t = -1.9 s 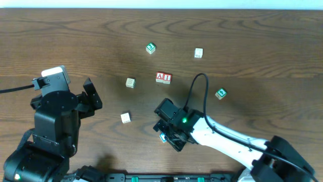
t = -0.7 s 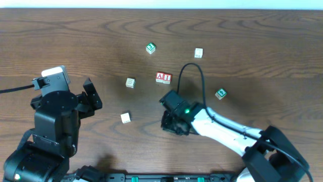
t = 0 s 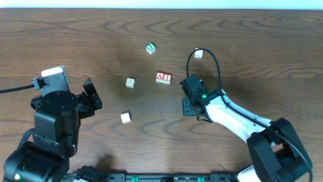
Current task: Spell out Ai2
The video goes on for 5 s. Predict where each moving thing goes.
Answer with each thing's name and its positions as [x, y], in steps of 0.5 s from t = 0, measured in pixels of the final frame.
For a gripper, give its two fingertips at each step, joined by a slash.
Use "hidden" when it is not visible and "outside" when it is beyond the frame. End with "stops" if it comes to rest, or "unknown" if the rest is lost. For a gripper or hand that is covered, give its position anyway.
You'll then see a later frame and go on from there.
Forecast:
right gripper: [190, 103]/[198, 102] [190, 99]/[198, 100] [193, 99]/[199, 104] [192, 100]/[199, 105] [192, 100]/[199, 106] [192, 99]/[198, 104] [188, 91]/[195, 95] [184, 84]/[192, 87] [180, 80]/[188, 81] [176, 79]/[184, 81] [176, 79]/[184, 81]

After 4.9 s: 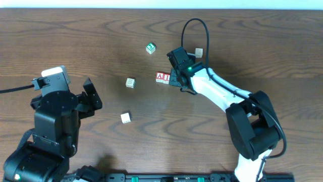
right gripper: [176, 79]/[184, 81] [176, 78]/[186, 80] [177, 77]/[188, 79] [184, 77]/[189, 78] [185, 79]/[188, 79] [183, 79]/[186, 80] [181, 79]/[184, 80] [180, 77]/[182, 78] stops

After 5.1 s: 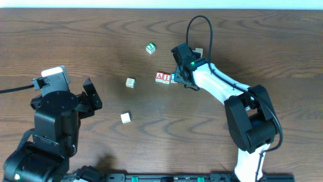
right gripper: [178, 77]/[181, 78] [178, 78]/[180, 78] [179, 76]/[181, 76] [182, 72]/[184, 73] [183, 70]/[186, 70] [177, 72]/[180, 72] [175, 73]/[178, 74] stops

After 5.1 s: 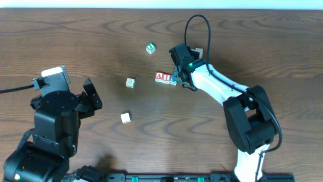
right gripper: [177, 75]/[179, 76] [178, 77]/[180, 78] [177, 78]/[180, 79] [179, 76]/[181, 77] [187, 64]/[190, 65] [199, 65]/[208, 66] [217, 85]/[240, 86] [229, 97]/[260, 98] [232, 98]/[263, 100] [235, 99]/[265, 102] [234, 100]/[265, 102]

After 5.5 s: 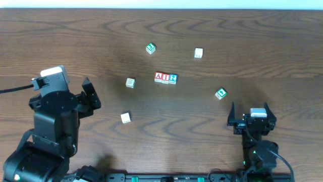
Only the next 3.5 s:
left gripper: [57, 82]/[87, 77] [48, 92]/[81, 79] [63, 95]/[90, 89] [69, 99]/[96, 94] [74, 103]/[102, 99] stops

